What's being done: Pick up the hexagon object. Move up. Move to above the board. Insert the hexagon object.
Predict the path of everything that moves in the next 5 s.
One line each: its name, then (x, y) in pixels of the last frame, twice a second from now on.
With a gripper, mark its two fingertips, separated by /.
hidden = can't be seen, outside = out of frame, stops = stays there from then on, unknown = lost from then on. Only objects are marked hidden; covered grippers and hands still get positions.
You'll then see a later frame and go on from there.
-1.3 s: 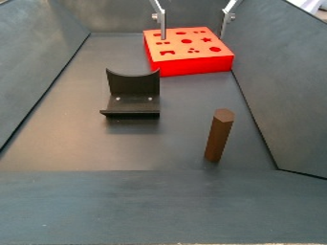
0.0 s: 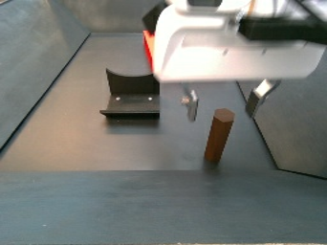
brown hexagonal peg: (219, 135) (220, 135) (221, 133) (223, 120) (226, 108) (230, 91) (239, 56) (248, 21) hidden hidden hidden
gripper: (196, 116)/(246, 113) (203, 130)/(233, 127) (211, 129)/(233, 127) (211, 127)/(232, 125) (213, 112)/(236, 111) (221, 81)/(246, 80) (230, 37)/(258, 35) outside outside outside outside

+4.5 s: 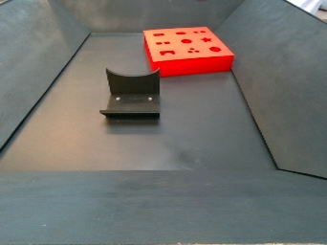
brown hexagonal peg: hidden hidden hidden hidden hidden (212, 14) (215, 20) (219, 25) (219, 29) stops
gripper: outside outside outside outside outside (208, 4)/(222, 2) (209, 6)/(223, 4) (213, 17)/(227, 17) (213, 23)/(227, 22) stops

